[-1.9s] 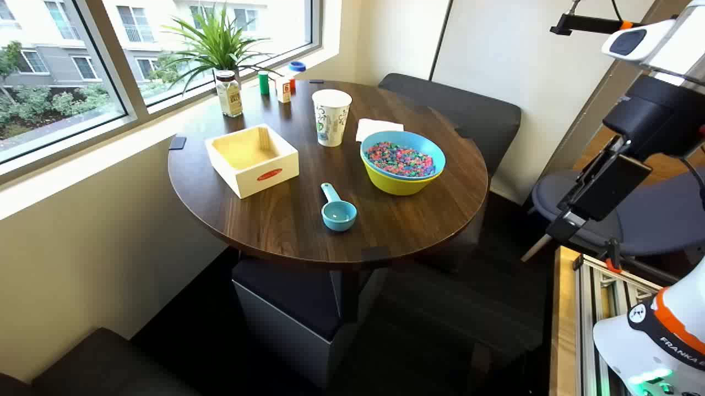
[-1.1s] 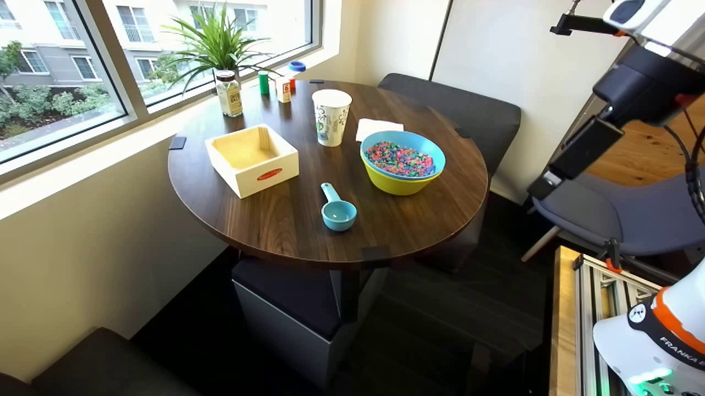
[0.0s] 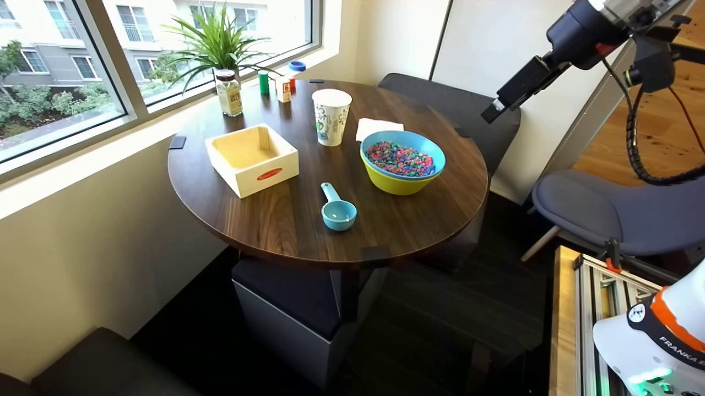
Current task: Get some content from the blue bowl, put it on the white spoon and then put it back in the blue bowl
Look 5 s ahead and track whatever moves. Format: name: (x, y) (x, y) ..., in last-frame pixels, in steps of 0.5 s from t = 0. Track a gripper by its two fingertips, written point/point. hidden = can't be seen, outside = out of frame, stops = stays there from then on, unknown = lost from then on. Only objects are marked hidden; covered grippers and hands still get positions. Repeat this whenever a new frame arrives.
gripper: (508, 107)/(487, 119) (475, 98)/(458, 107) (437, 117)/(425, 128) (422, 140)/(411, 155) (411, 141)/(400, 157) (401, 151)/(396, 158) (400, 153)/(394, 161) (397, 158)/(396, 160) (394, 151)/(393, 153) (391, 143)/(390, 145) (391, 143)/(390, 145)

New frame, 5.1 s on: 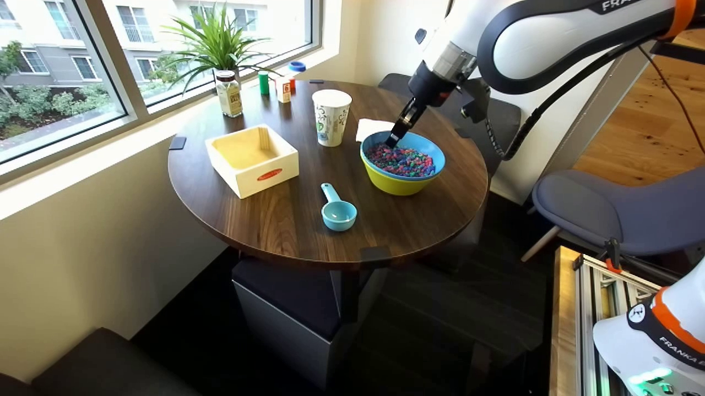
gripper: (391, 142)/(389, 145) (391, 144)/(390, 144) (396, 144)/(390, 154) (394, 155)/(394, 156) (398, 152)/(392, 161) (395, 156)/(394, 158) (394, 142)/(393, 143) (399, 118)/(398, 119) (405, 117)/(404, 118) (407, 116)/(406, 117) (398, 126)/(397, 127)

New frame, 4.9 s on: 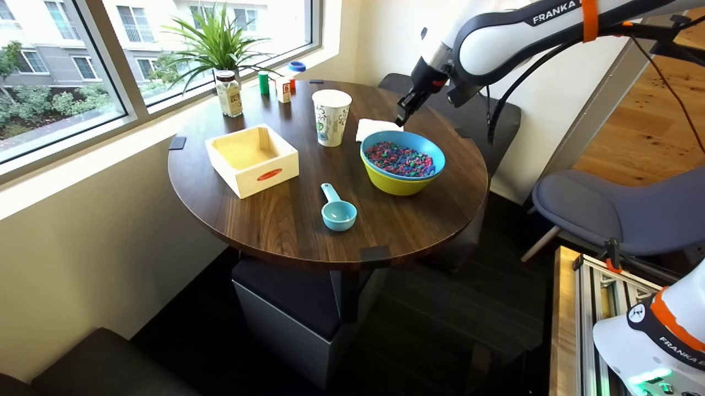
white plastic spoon: (379, 131) (379, 131) (379, 131) (379, 131) (379, 131) (379, 131) (379, 131) (379, 131) (381, 127) (383, 112) (381, 107)
gripper: (400, 124)/(398, 124) (394, 130)/(393, 131) (391, 132)/(390, 133) (392, 132)/(387, 135) (395, 127)/(384, 134) (396, 115)/(377, 125) (389, 121)/(371, 130) (380, 127)/(373, 131) (376, 125)/(373, 127) (378, 107)/(375, 109) (375, 85)/(372, 86)

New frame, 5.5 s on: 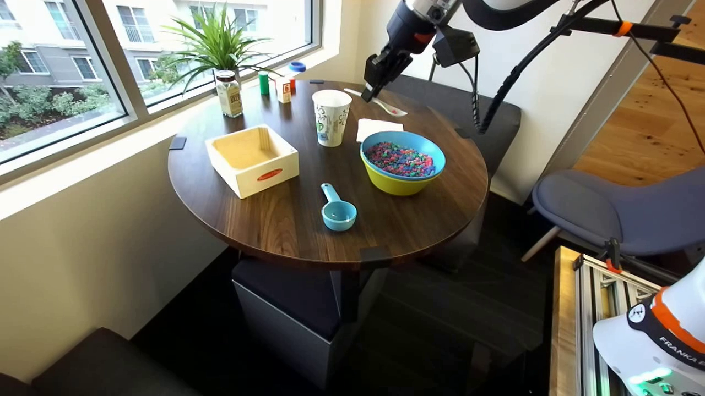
white plastic spoon: (378, 102) (385, 115) (390, 110) (388, 101) (386, 82) (393, 72) (399, 70) (400, 67) (399, 66) (397, 73) (398, 86)
gripper: (369, 97)/(366, 98) (374, 112)/(372, 113) (381, 106)/(380, 107) (380, 97)/(379, 97) (378, 76)/(378, 77) (385, 66)/(386, 65) (391, 65)/(392, 63) (392, 63)/(393, 62) (392, 59)/(393, 56) (387, 68)/(388, 65) (383, 72)/(383, 70)

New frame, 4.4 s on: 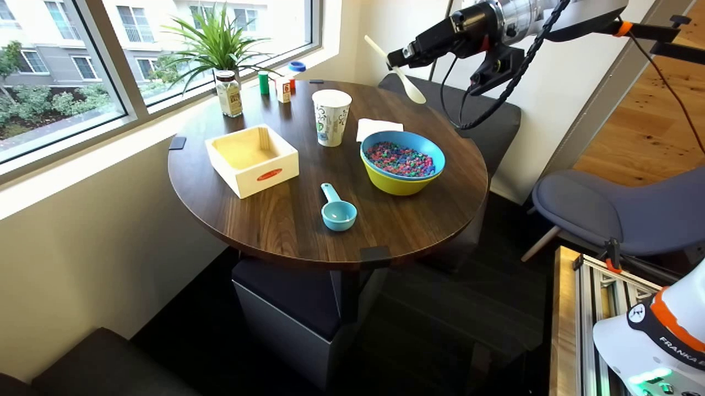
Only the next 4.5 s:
white plastic spoon: (397, 70) (398, 83) (399, 96) (404, 108) (403, 115) (395, 122) (385, 128) stops
gripper: (388, 65)/(390, 63) (382, 70)/(382, 68) (393, 93)/(392, 92) (398, 106)/(396, 106) (397, 113)/(394, 114) (390, 118)/(388, 119) (380, 126)/(377, 127) (381, 120)/(373, 125) (392, 97)/(373, 105) (406, 87)/(379, 92)

